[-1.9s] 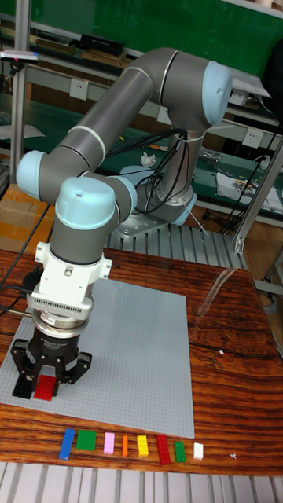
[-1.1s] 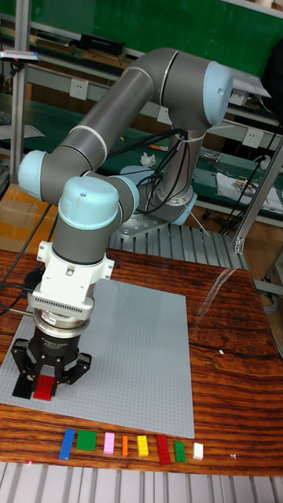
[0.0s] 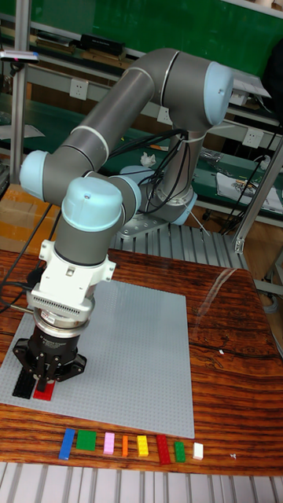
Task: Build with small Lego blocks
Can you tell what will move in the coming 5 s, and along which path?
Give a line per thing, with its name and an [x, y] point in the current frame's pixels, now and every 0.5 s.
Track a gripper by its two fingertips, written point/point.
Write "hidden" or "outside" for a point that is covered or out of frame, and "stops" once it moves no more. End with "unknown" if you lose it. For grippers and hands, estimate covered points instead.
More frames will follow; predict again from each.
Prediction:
black two-finger gripper: [39, 390]/[42, 391] [40, 391]/[44, 392] [42, 392]/[45, 393] stops

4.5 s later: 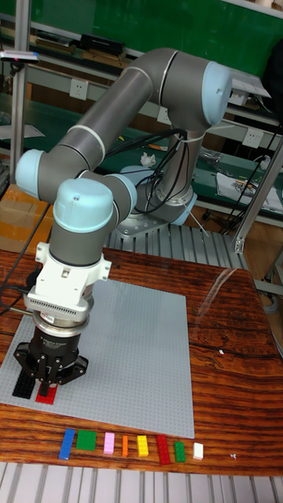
red flat Lego plate: [47, 391] [47, 389] [48, 387] [48, 386] stops
black two-finger gripper: [42, 395]/[46, 396] [42, 393]/[46, 394] [43, 391]/[46, 392] [43, 389]/[46, 390] stops

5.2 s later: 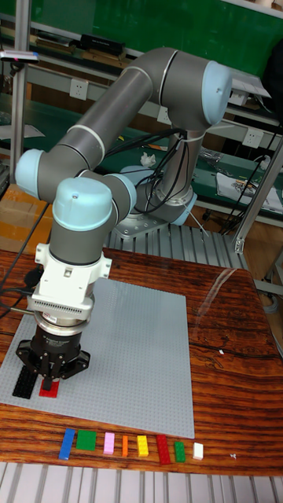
black two-finger gripper: [45, 389]/[49, 390] [44, 390]/[48, 391] [44, 390]/[48, 391] [46, 386]/[50, 387] [47, 382]/[52, 383] [45, 379]/[53, 381] [46, 378]/[53, 380] [47, 382]/[52, 384] [48, 390]/[52, 391] [47, 391]/[51, 392] [46, 389]/[50, 390]

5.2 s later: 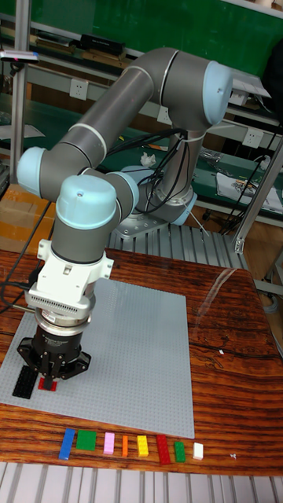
black two-finger gripper: [46, 389]/[50, 389] [46, 390]/[50, 391] [46, 389]/[50, 390] [44, 388]/[48, 389] [43, 386]/[47, 386] [42, 381]/[45, 381] [42, 384]/[46, 385] [46, 386]/[49, 387] [49, 387]/[52, 388] stops

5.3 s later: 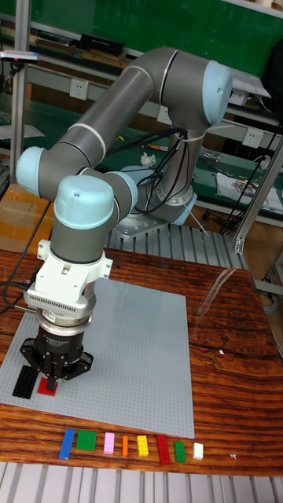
red flat Lego plate: [49, 383] [51, 382] [53, 381] [54, 381] [54, 381] [53, 380] stops
black two-finger gripper: [48, 389]/[52, 390] [50, 388]/[54, 389] [52, 388]/[56, 389] [53, 388]/[57, 389] [53, 388]/[57, 389] [52, 385]/[56, 386] [51, 382]/[55, 383] [51, 381]/[55, 382] stops

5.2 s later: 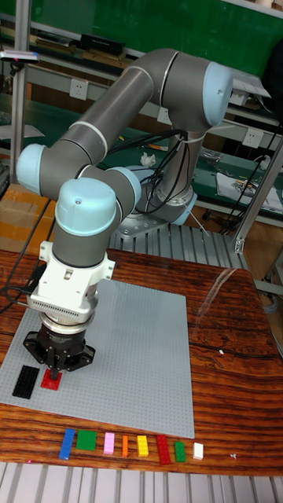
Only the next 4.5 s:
red flat Lego plate: [52, 378] [51, 376] [50, 375] [50, 373] [49, 373] [49, 372] [49, 372] [48, 372] [49, 374] [50, 376]
black two-finger gripper: [51, 379]/[55, 380] [50, 377]/[54, 377] [50, 374]/[53, 375] [49, 373]/[52, 374] [49, 374]/[52, 375] [48, 374]/[52, 375] [47, 375]/[51, 375] [46, 375]/[50, 376] [47, 376]/[51, 377] [48, 378]/[52, 379]

